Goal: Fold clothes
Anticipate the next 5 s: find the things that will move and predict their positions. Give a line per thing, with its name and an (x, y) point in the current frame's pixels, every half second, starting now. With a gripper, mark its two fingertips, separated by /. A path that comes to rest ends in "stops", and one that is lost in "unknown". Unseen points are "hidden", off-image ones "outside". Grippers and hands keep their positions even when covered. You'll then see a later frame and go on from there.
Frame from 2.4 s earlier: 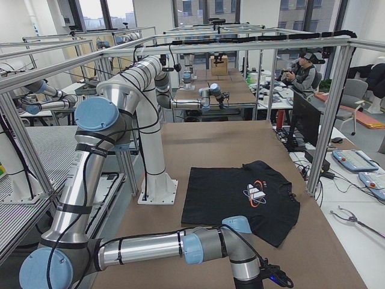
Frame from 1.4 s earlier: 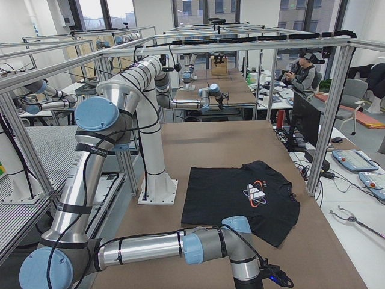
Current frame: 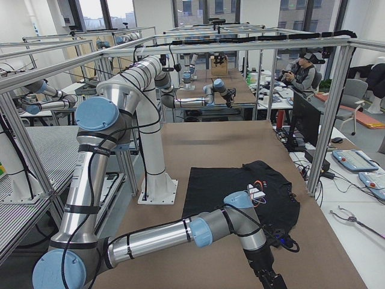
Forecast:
left gripper: (229, 108)/(232, 108) (232, 110)/(235, 110) (243, 121)/(246, 122) (252, 135)/(255, 136) (257, 147)/(259, 148) (258, 154)/(259, 155) (258, 160)/(260, 162) stops
right gripper: outside outside (303, 285)/(310, 288) (297, 268)/(302, 272) (290, 252)/(294, 257) (287, 249)/(292, 254) (285, 246)/(289, 252) stops

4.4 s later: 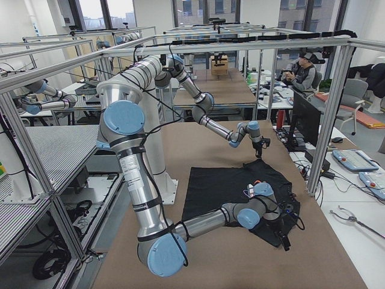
left gripper: (259, 160)/(260, 160) (259, 160)/(260, 160) (259, 164)/(260, 164) (260, 169)/(261, 169) (261, 172)/(262, 172) (262, 174)/(263, 174) stops
right gripper: (284, 246)/(288, 251) (283, 246)/(287, 251) (283, 246)/(286, 251) (282, 246)/(286, 251) (282, 246)/(286, 251) (282, 246)/(285, 252) (281, 246)/(285, 251) (280, 245)/(283, 249) (279, 244)/(282, 248) (278, 246)/(280, 249) (277, 244)/(279, 245)

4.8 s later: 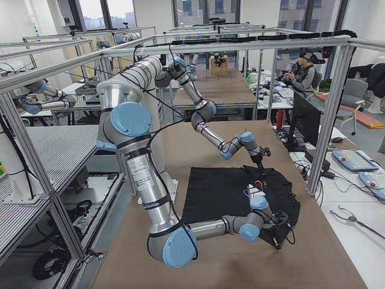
left gripper: (263, 175)/(265, 175) (263, 175)/(264, 175) (263, 175)/(264, 175) (263, 175)/(264, 175) (263, 175)/(264, 175) (263, 175)/(264, 175) (262, 174)/(264, 176) (259, 173)/(260, 174) (249, 169)/(250, 170) (236, 168)/(238, 170) (220, 168)/(222, 169)
right gripper: (277, 248)/(279, 249) (276, 235)/(278, 235) (275, 222)/(277, 222) (273, 216)/(275, 216) (272, 210)/(274, 210) (271, 205)/(272, 206) (270, 205)/(272, 207) (264, 205)/(267, 208) (251, 207)/(254, 210) (236, 208)/(238, 211) (217, 211)/(220, 214)

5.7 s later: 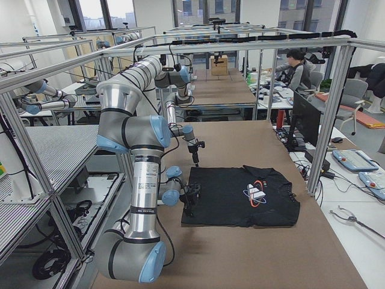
right gripper: (190, 214)/(192, 217) (189, 214)/(191, 217) (188, 214)/(190, 217) (187, 215)/(189, 219) (186, 217)/(188, 221) (185, 219)/(187, 223) (183, 222)/(184, 224) (180, 224)/(182, 225) (180, 224)/(182, 224) (181, 222)/(183, 223) (187, 212)/(189, 212)

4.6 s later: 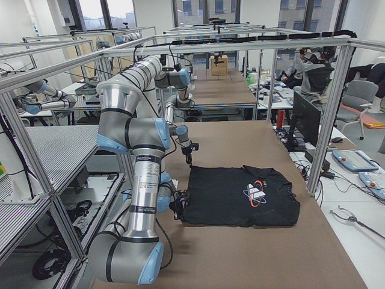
black printed T-shirt: (241, 197) (242, 197) (237, 195) (226, 192) (216, 189) (214, 191) (219, 192) (222, 193) (224, 193) stops
left gripper: (190, 167)/(191, 167) (195, 160)/(196, 160) (192, 153)/(193, 153) (184, 146)/(185, 146) (176, 138)/(177, 139) (183, 142)/(184, 142) (199, 139)/(201, 139) (211, 140)/(213, 140) (220, 143)/(222, 143) (229, 146)/(230, 146) (233, 153)/(234, 153)
right gripper: (181, 222)/(183, 222) (189, 209)/(191, 209) (186, 198)/(188, 199) (175, 189)/(177, 190) (165, 180)/(167, 181) (167, 181)/(168, 182) (184, 187)/(185, 188) (197, 191)/(199, 192) (209, 194)/(211, 194) (221, 197)/(223, 197) (229, 206)/(231, 206)

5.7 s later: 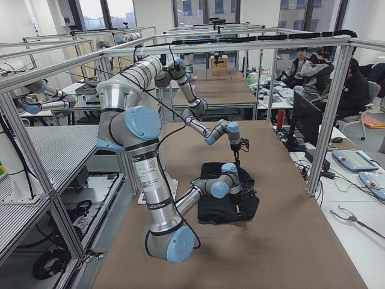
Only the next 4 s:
black printed T-shirt: (227, 193) (227, 193) (227, 193) (227, 193) (227, 193) (227, 193) (230, 192) (236, 191) (243, 189)
left gripper: (237, 162)/(238, 162) (233, 159)/(235, 159) (230, 155)/(231, 157) (217, 158)/(219, 160) (206, 162)/(208, 163) (202, 164)/(205, 165) (211, 164)/(213, 165) (230, 163)/(231, 163) (248, 161)/(249, 161)

